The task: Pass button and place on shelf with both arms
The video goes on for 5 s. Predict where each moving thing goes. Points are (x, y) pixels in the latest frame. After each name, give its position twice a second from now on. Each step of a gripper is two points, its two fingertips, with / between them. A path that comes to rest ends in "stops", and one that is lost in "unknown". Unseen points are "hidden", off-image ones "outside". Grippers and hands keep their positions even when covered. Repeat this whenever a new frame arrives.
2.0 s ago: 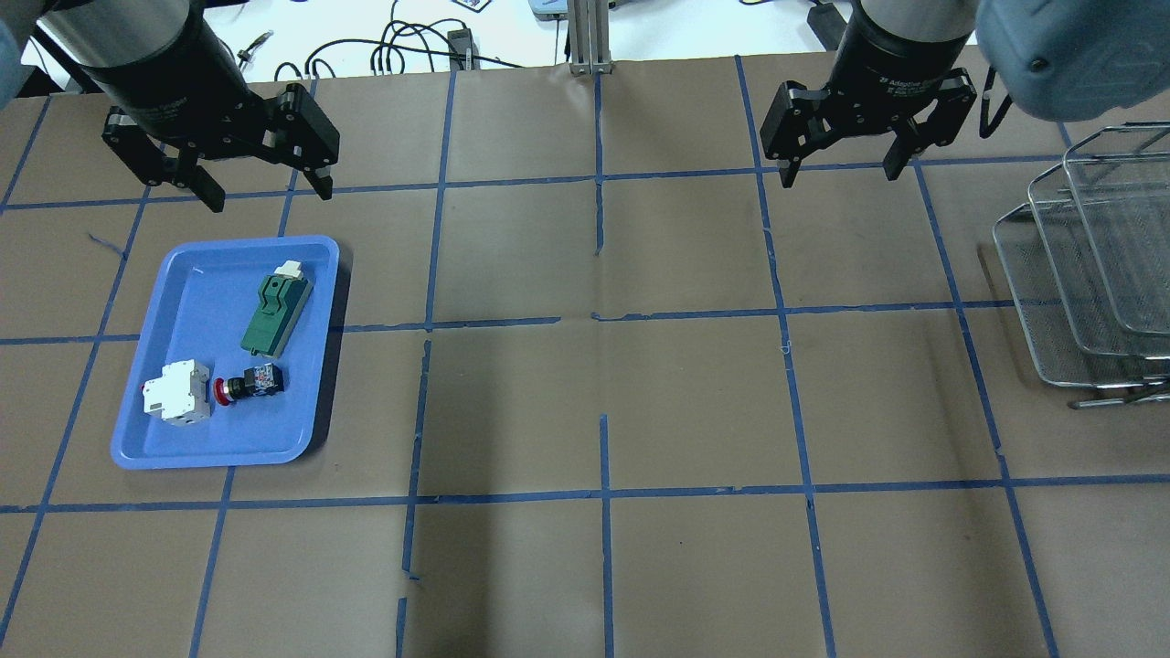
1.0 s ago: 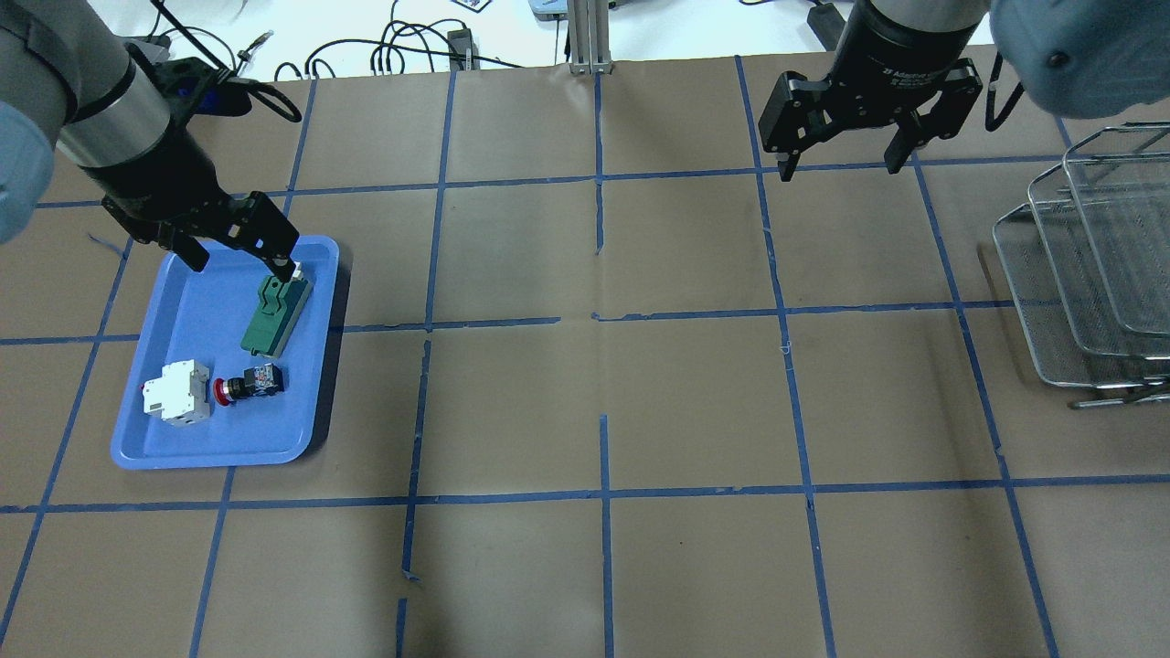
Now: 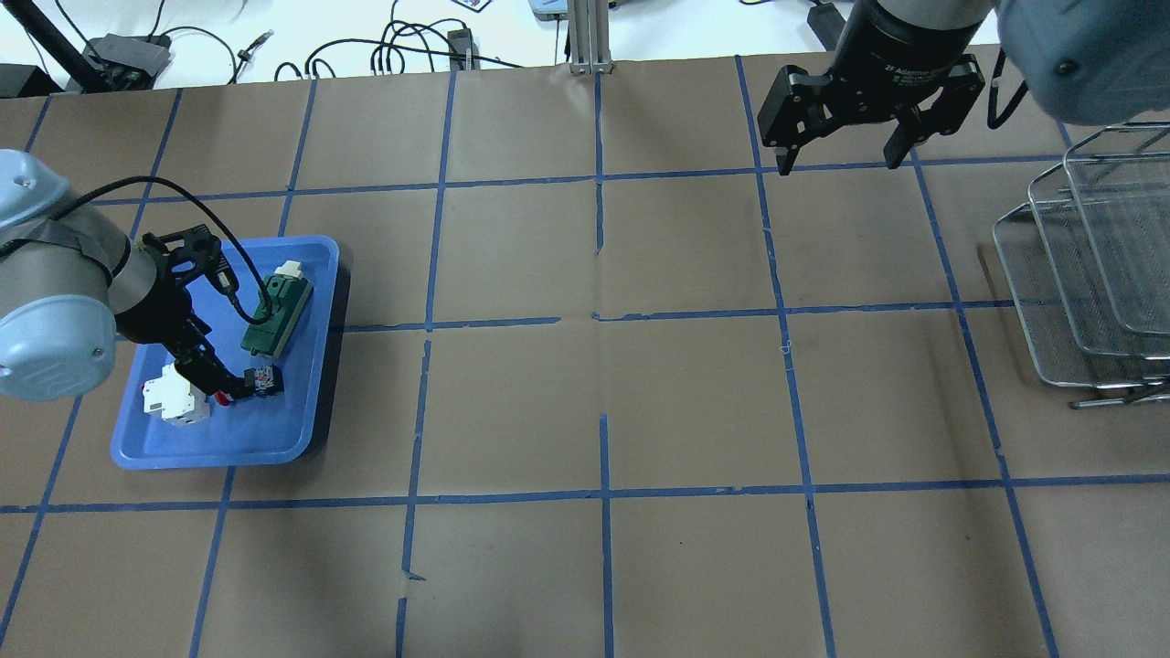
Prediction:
black push button with red cap: (249, 384) (249, 384) (249, 384) (249, 384) (249, 384) (254, 359) (328, 296) (420, 256) (501, 245) (582, 235) (618, 242)
robot's left gripper: (207, 339)/(234, 387) (213, 352)/(224, 405) (224, 364)/(229, 417) (231, 368)/(235, 418) (238, 381)/(240, 411) (238, 366)/(239, 386) (297, 294)/(295, 317) (444, 239)/(444, 265) (522, 226)/(528, 252) (568, 235)/(575, 261) (578, 245)/(586, 272)
robot's right gripper: (787, 168)/(886, 162) (788, 161)/(889, 155) (792, 158)/(892, 152) (791, 152)/(890, 144) (793, 158)/(890, 146) (805, 152)/(903, 137) (891, 127)/(988, 107) (972, 128)/(1055, 128) (918, 130)/(964, 181) (856, 131)/(878, 201) (786, 153)/(809, 215)

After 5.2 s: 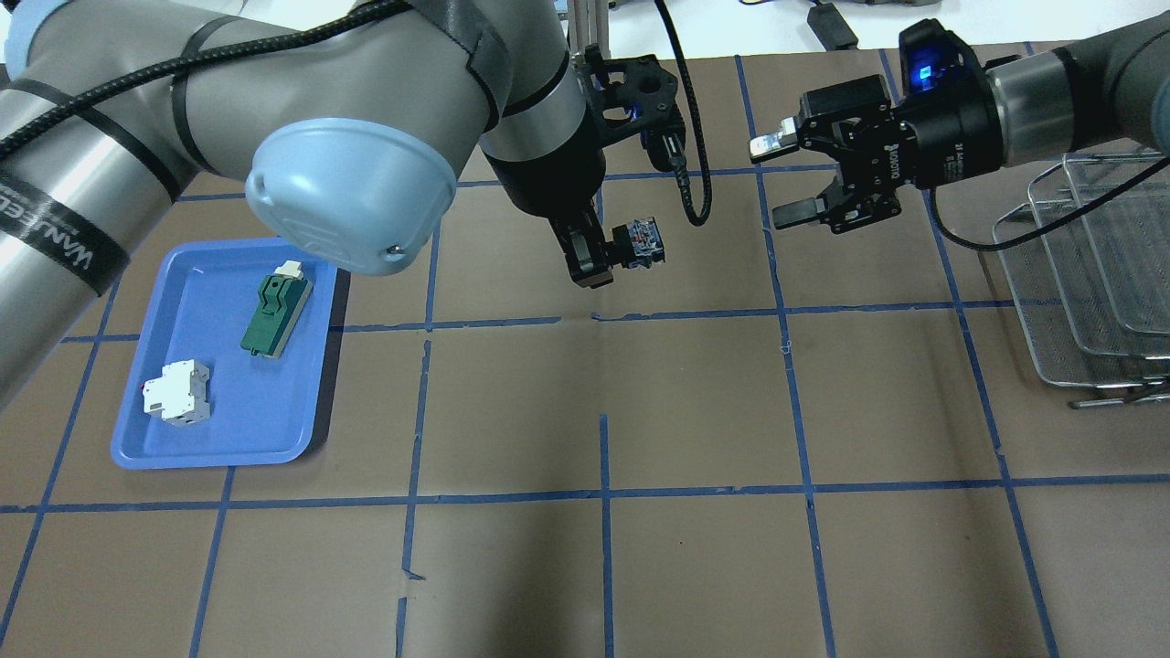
black push button with red cap: (625, 247) (651, 252) (656, 252) (658, 252) (660, 252) (663, 252) (720, 257) (833, 248) (1023, 214) (1155, 203) hidden
robot's left gripper: (590, 250)/(598, 276) (616, 255)/(624, 281) (621, 255)/(629, 282) (620, 255)/(629, 281) (620, 255)/(629, 282) (614, 241)/(633, 290) (556, 220)/(590, 295) (367, 227)/(414, 288) (262, 217)/(343, 249) (261, 251)/(353, 261) (241, 255)/(338, 257)
robot's right gripper: (747, 156)/(771, 218) (681, 193)/(705, 248) (675, 225)/(696, 280) (670, 230)/(687, 267) (671, 238)/(681, 256) (672, 237)/(682, 254) (707, 246)/(721, 260) (847, 218)/(869, 223) (1046, 179)/(1079, 175) outside outside

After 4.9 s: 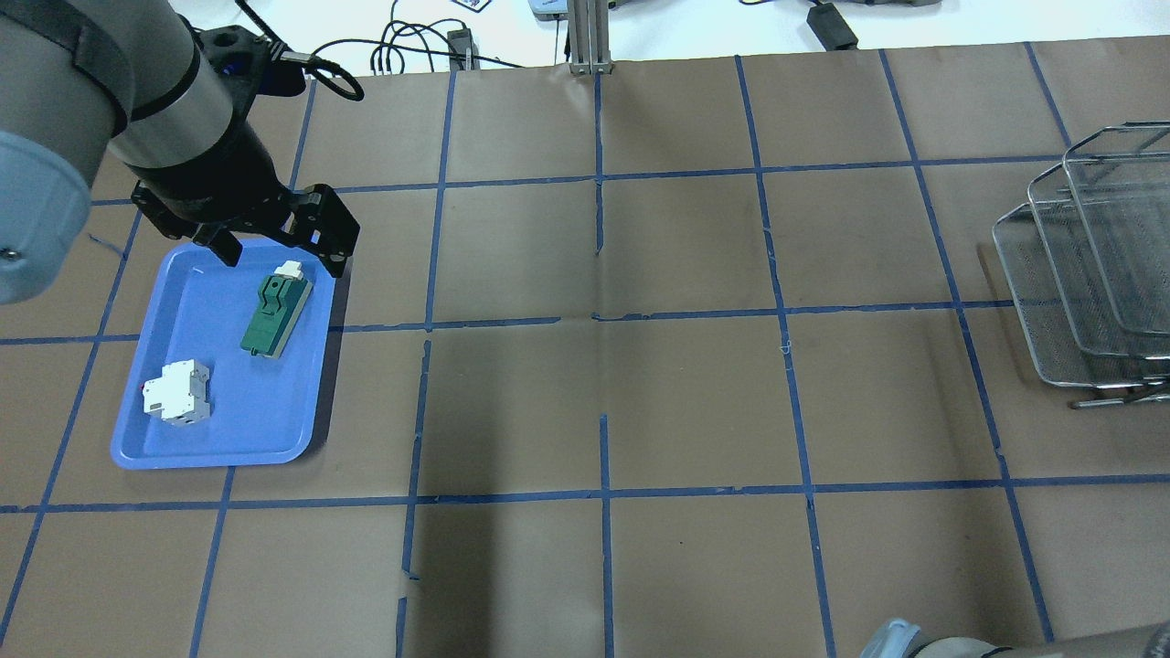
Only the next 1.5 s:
robot's left gripper: (239, 257)/(336, 261) (254, 243)/(348, 239) (230, 236)/(324, 238) (233, 237)/(325, 239)
robot's right gripper: outside outside outside (1100, 140)/outside

